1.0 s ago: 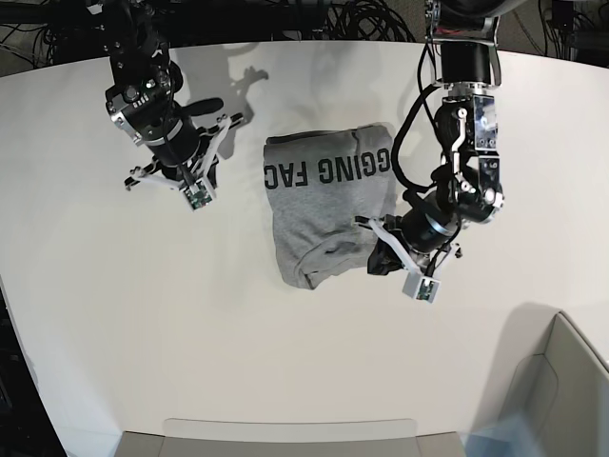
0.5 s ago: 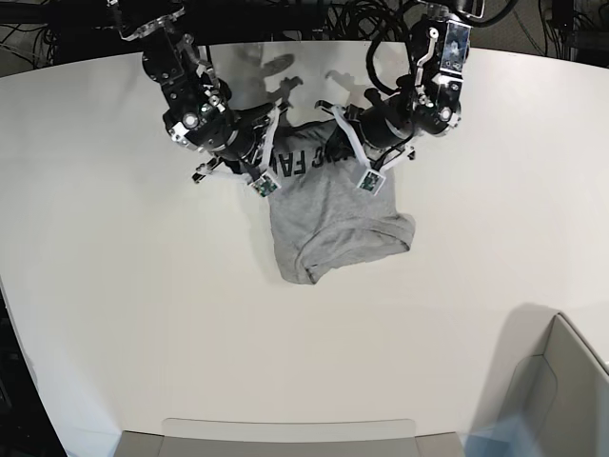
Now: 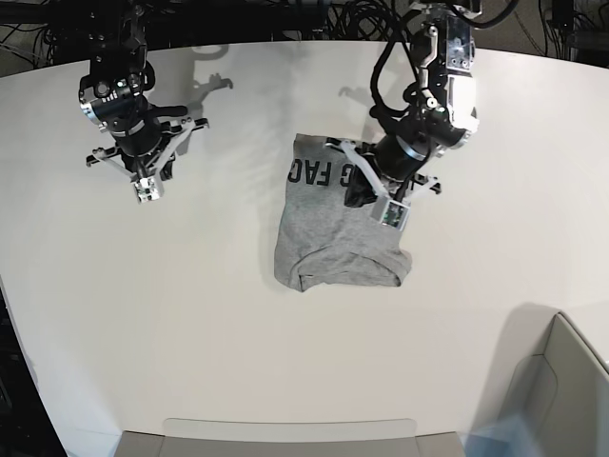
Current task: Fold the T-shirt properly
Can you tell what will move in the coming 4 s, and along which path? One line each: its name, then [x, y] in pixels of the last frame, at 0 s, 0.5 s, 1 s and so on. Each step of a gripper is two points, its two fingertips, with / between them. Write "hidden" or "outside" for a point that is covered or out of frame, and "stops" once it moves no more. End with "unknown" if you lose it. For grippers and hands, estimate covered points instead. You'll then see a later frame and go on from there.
gray T-shirt with black lettering: [344, 214] [365, 237] [438, 257] [468, 249] [470, 246] stops
robot's left gripper: [338, 193]/[338, 193] [336, 199]/[335, 199] [460, 203]/[459, 203] [479, 191]/[479, 191] [466, 180]/[466, 180] [489, 26]/[488, 26] outside outside outside
robot's right gripper: [161, 176]/[161, 176] [156, 153]/[156, 153] [166, 149]/[166, 150] [175, 133]/[175, 133] [200, 86]/[200, 87] outside outside outside outside

